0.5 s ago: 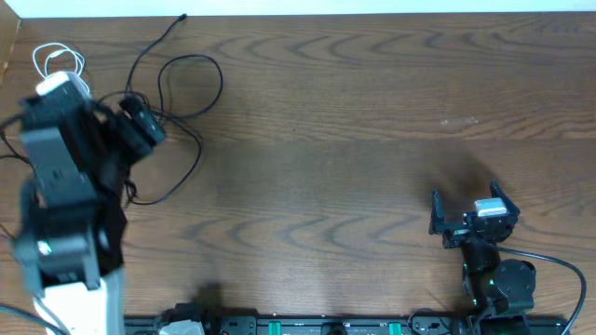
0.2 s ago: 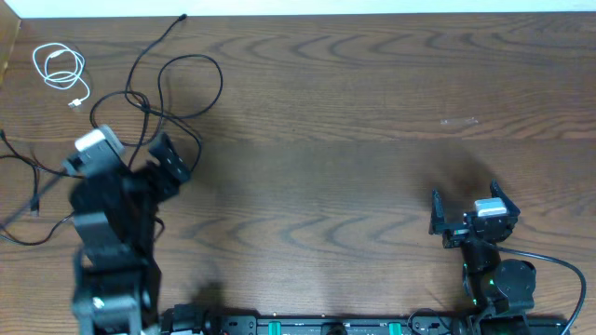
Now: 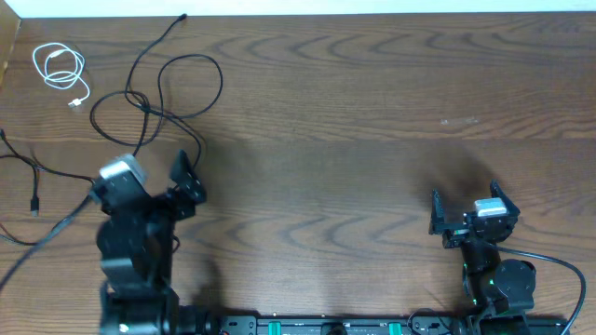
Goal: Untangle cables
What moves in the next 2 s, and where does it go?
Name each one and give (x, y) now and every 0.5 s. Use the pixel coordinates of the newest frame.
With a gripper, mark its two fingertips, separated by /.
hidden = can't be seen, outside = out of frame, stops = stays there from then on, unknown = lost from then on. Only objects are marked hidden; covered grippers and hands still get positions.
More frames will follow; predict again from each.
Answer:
robot's left gripper: (137, 171)/(185, 154) (165, 183)/(215, 183) (173, 188)/(222, 192) stops

